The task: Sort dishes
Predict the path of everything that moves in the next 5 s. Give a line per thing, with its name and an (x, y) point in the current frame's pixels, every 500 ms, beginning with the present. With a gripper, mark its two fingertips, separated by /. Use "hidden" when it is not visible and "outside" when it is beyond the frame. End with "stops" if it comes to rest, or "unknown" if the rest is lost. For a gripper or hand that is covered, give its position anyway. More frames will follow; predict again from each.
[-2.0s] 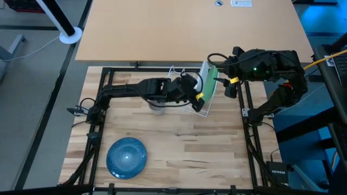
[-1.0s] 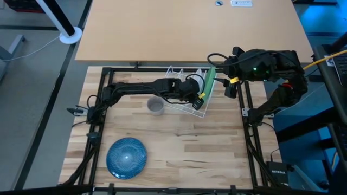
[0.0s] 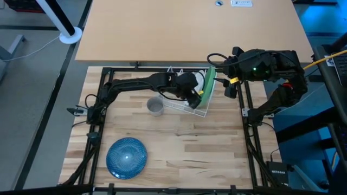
robot's left gripper: (195, 95)/(199, 99) (159, 137)/(161, 141) (143, 166)/(145, 172) (130, 182)/(130, 186) (123, 187)/(123, 189) (123, 181)/(124, 189) (123, 172)/(124, 180) (125, 168)/(126, 174) (124, 170)/(124, 172) (124, 171)/(124, 172) (126, 176)/(126, 178)
robot's right gripper: (214, 78)/(216, 68) (213, 85)/(214, 75) (206, 111)/(204, 102) (187, 126)/(186, 119) (181, 128)/(181, 122) (179, 127)/(178, 121) (178, 126)/(178, 120) (178, 125)/(178, 119) (178, 126)/(178, 120) (176, 131)/(176, 125) (173, 147)/(172, 140)

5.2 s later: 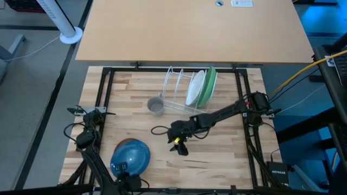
blue patterned plate: (130, 159) (135, 163) (140, 163) (144, 161) (145, 160) (147, 162) (150, 162) (152, 161) (154, 159) stops
brown divided plate: (130, 154) (130, 154) (130, 154) (130, 153) (130, 153) (130, 152) (133, 147) (143, 140) (147, 136) stops
robot's left gripper: (127, 178)/(127, 179) (133, 182)/(133, 183) (138, 183)/(138, 185) (143, 178)/(143, 180) (143, 178)/(143, 179) (143, 178)/(143, 180) (143, 178)/(143, 181) (146, 175)/(147, 177) (150, 171)/(151, 175) (151, 168)/(152, 174) (149, 169)/(149, 170)
robot's right gripper: (170, 150)/(168, 143) (166, 153)/(164, 145) (164, 161)/(160, 153) (164, 163)/(160, 155) (164, 166)/(160, 158) (161, 164)/(161, 164) (159, 167)/(159, 167) (157, 167)/(157, 166) stops

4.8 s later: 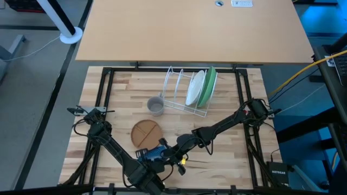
blue patterned plate: (153, 157) (154, 158) (155, 160) (157, 163) (162, 153) (173, 129) (184, 92) (185, 78) (185, 81) (184, 85) (183, 87)
robot's left gripper: (150, 168)/(150, 170) (149, 169)/(149, 171) (149, 173)/(149, 174) (148, 177)/(148, 178) (150, 174)/(151, 175) (164, 140)/(165, 141) (180, 99)/(180, 99) (183, 81)/(183, 81) (184, 86)/(185, 86) (185, 90)/(187, 91) (186, 87)/(189, 90)
robot's right gripper: (156, 166)/(156, 165) (157, 167)/(155, 164) (161, 164)/(157, 156) (164, 150)/(162, 142) (179, 130)/(178, 122) (197, 105)/(199, 97) (208, 104)/(210, 96) (209, 111)/(210, 103) (206, 119)/(206, 112) (205, 122)/(205, 115) (204, 122)/(204, 115)

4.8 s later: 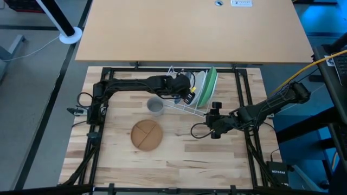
brown divided plate: (146, 135) (146, 135) (146, 135) (146, 135) (146, 135) (146, 135) (148, 135) (156, 137) (169, 140) (176, 117) (181, 83)
robot's left gripper: (186, 89)/(189, 92) (181, 94)/(183, 97) (163, 135)/(164, 139) (155, 144)/(157, 149) (157, 147)/(159, 151) (155, 145)/(157, 149) (156, 147)/(156, 148) (163, 152)/(163, 153) (175, 156)/(175, 156) (184, 134)/(184, 134) (188, 97)/(188, 97)
robot's right gripper: (204, 122)/(204, 115) (204, 123)/(204, 116) (204, 124)/(204, 117) (204, 124)/(204, 117) (204, 124)/(204, 117) (203, 124)/(204, 117) (202, 125)/(203, 117) (202, 125)/(203, 117) (203, 124)/(203, 117) (207, 121)/(207, 114) (211, 109)/(212, 102)

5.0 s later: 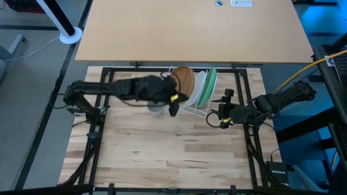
brown divided plate: (181, 83) (181, 81) (182, 78) (182, 78) (184, 78) (177, 70) (175, 71) (171, 77) (171, 81) (172, 84) (172, 84)
robot's left gripper: (188, 97)/(188, 97) (190, 83)/(190, 83) (191, 84)/(191, 84) (192, 85)/(192, 85) (195, 84)/(195, 84) (184, 74)/(184, 74) (181, 80)/(181, 80) (170, 82)/(170, 82) (171, 82)/(171, 82) (171, 83)/(172, 84) (161, 84)/(160, 86)

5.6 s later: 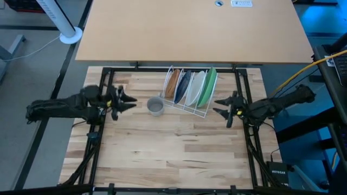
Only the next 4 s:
robot's left gripper: (137, 100)/(136, 104) (138, 108)/(137, 112) (139, 112)/(139, 116) (139, 115)/(138, 118) stops
robot's right gripper: (214, 107)/(215, 101) (210, 114)/(211, 108) (209, 115)/(211, 109) (213, 113)/(214, 106) (215, 116)/(215, 109) (215, 122)/(215, 115) stops

